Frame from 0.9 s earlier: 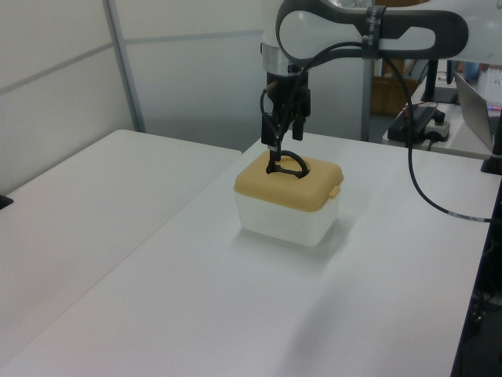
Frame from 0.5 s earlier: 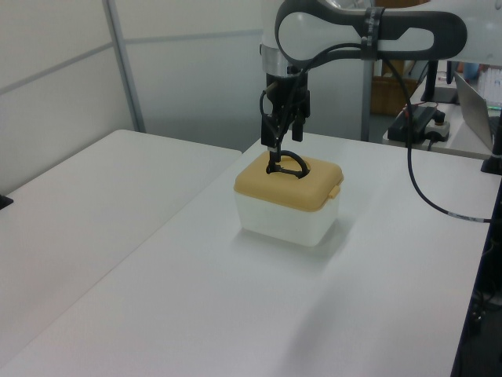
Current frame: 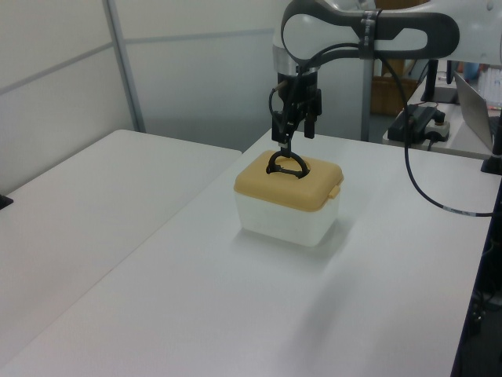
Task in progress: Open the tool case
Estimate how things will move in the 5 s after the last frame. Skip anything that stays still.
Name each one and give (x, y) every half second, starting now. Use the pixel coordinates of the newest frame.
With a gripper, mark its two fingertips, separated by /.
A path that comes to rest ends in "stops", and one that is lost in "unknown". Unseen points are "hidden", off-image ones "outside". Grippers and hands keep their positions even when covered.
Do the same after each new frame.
yellow tool case lid with black handle: (289, 180) (289, 180) (289, 180) (289, 180) (289, 180) (289, 180) (288, 178) (281, 178) (257, 211) (240, 253) (234, 299)
gripper: (310, 138)/(288, 155) (311, 134)/(291, 153) (315, 132)/(298, 151) (304, 143)/(288, 162) (295, 152)/(282, 167) (289, 160)/(285, 165) (288, 161)/(286, 163) (282, 149)/(280, 151) (253, 174)/(251, 176) (237, 226)/(236, 228) (230, 278)/(228, 281)

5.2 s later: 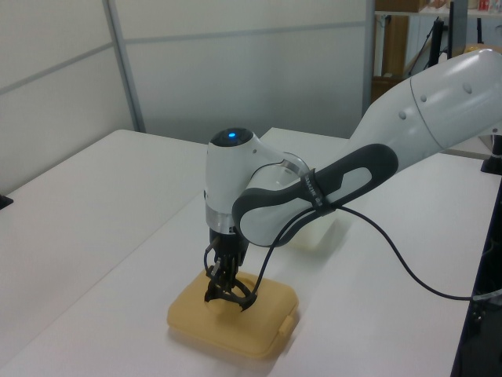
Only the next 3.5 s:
gripper: (229, 286)/(226, 289) (225, 293)/(222, 296) (231, 282)/(219, 297) (253, 212)/(228, 234) (292, 150)/(267, 172) (309, 143)/(287, 165) (324, 141)/(299, 158) (325, 146)/(300, 163)

